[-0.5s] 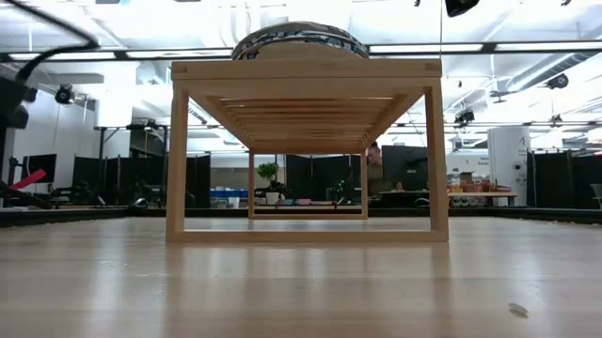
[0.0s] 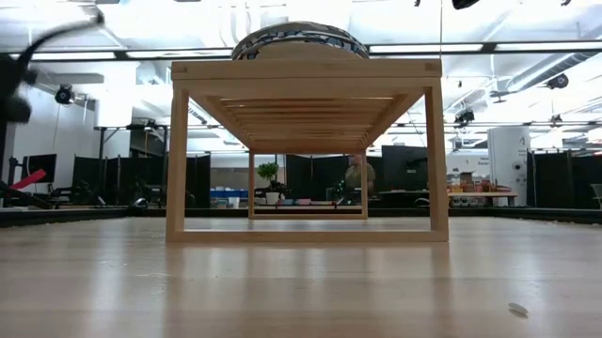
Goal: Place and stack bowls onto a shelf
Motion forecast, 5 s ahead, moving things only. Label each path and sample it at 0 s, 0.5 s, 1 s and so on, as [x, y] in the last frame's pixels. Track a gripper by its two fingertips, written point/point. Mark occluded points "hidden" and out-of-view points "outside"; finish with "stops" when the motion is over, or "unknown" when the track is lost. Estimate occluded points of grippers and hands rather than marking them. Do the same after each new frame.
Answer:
robot's left gripper: outside outside outside [228, 42]/[228, 42] [261, 55]/[262, 55] [283, 44]/[283, 44] [292, 60]/[293, 60] [294, 72]/[295, 71] [294, 72]/[295, 71] [292, 74]/[297, 70] [283, 70]/[290, 64]

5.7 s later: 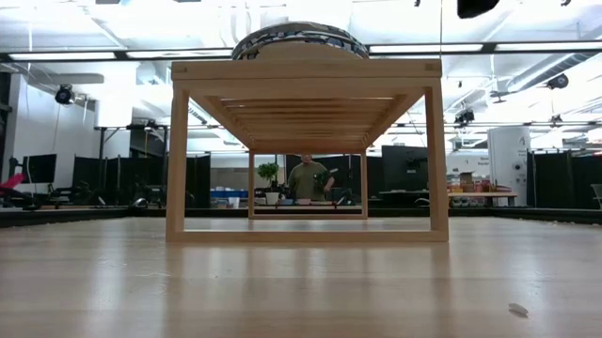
robot's left gripper: outside outside [139, 5]/outside [130, 34]/[129, 33] [129, 67]/[129, 67] [153, 97]/[153, 97] [154, 109]/[154, 109] stops
robot's right gripper: outside outside [448, 9]/[448, 9] [485, 15]/[485, 15] [490, 54]/[490, 54] [489, 87]/[489, 87] [488, 95]/[488, 95] stops

